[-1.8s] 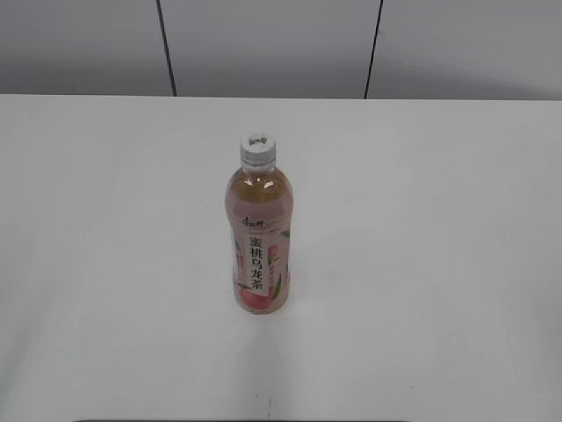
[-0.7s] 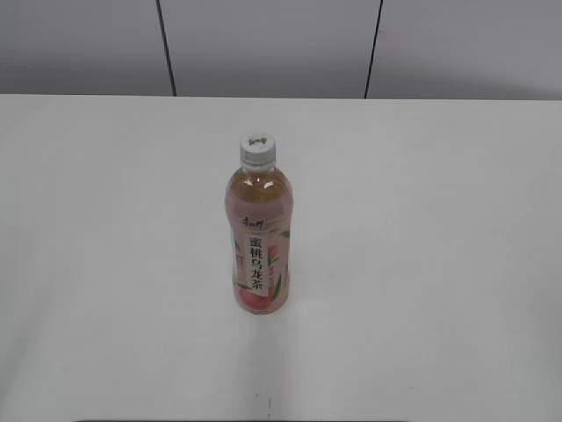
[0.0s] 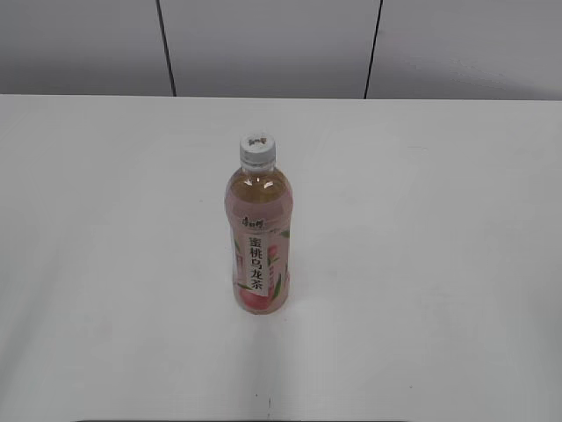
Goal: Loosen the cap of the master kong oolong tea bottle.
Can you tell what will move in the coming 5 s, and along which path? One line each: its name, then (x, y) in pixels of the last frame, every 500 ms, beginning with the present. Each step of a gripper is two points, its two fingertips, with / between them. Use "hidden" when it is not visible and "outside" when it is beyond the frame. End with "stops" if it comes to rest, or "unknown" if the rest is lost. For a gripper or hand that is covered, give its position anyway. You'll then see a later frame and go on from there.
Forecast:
robot's left gripper: outside outside outside (65, 140)/(99, 144) (133, 174)/(164, 196) (160, 199)/(183, 234) (237, 172)/(259, 215) (281, 179)/(302, 219) (287, 182)/(303, 212) stops

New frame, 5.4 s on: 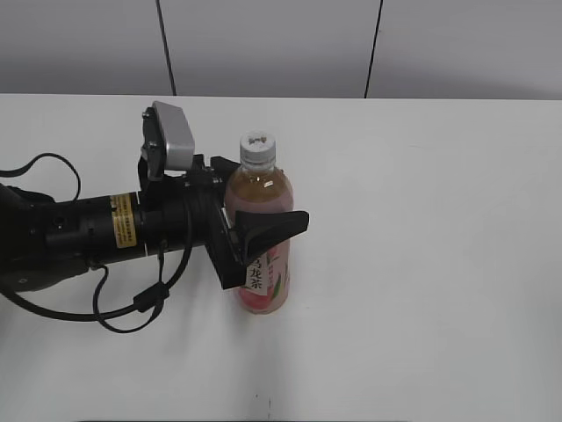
robot's right gripper: outside outside (460, 29)/(488, 18) (250, 73)/(283, 65) (222, 98)/(266, 87) (223, 133)/(269, 118) (236, 126)/(278, 115) (237, 157)/(278, 146) (244, 158)/(273, 149) (252, 163)/(267, 143) (270, 160)/(253, 136)

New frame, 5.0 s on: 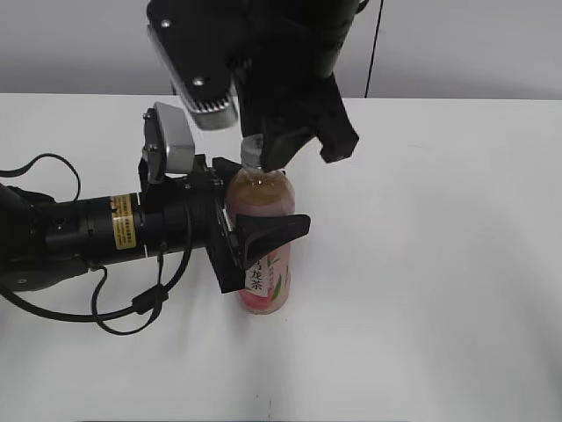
robot's right gripper: (270, 160)/(253, 136) (275, 150)/(243, 141) (274, 152)/(243, 139) (289, 159)/(265, 107) (240, 139)/(277, 98) (223, 130)/(283, 112) (226, 157)/(272, 142) (242, 154)/(267, 143) (249, 161)/(256, 138) (262, 163)/(243, 139) (271, 156)/(241, 142)

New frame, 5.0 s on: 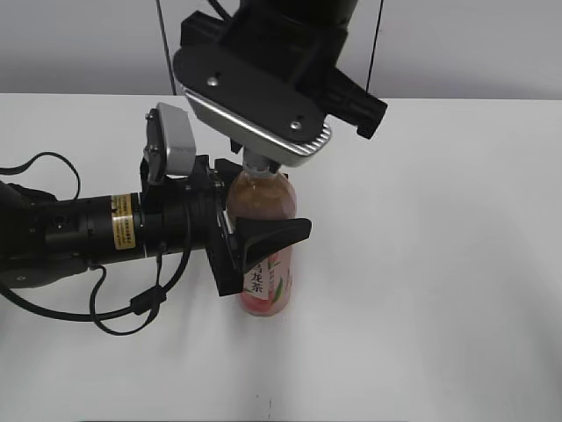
white bottle cap: (261, 151) (261, 149) (277, 135) (294, 121) (335, 121) (419, 156) hidden (423, 276) (418, 280) stops
robot's left gripper: (294, 193)/(308, 224) (294, 192)/(307, 223) (294, 192)/(308, 224) (295, 194)/(309, 226) (295, 194)/(309, 226) (294, 192)/(308, 223) (294, 191)/(308, 223) (294, 191)/(308, 223) (294, 191)/(308, 223) (294, 190)/(308, 223) (292, 167)/(310, 204)
robot's right gripper: (270, 157)/(240, 143) (275, 147)/(243, 144) (278, 143)/(247, 143) (282, 129)/(252, 131) (351, 108)/(324, 94) (431, 185)/(423, 165) (412, 254)/(422, 242) (409, 272)/(422, 259) (423, 280)/(454, 262) (540, 254)/outside outside

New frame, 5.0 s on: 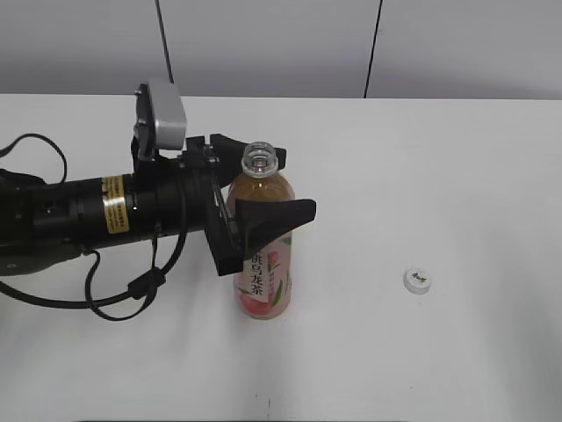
robot's left gripper: (292, 167)/(310, 204) (284, 98)/(306, 137) (229, 19)/(261, 64) (73, 135)/(123, 139) (42, 203)/(92, 229) outside stops

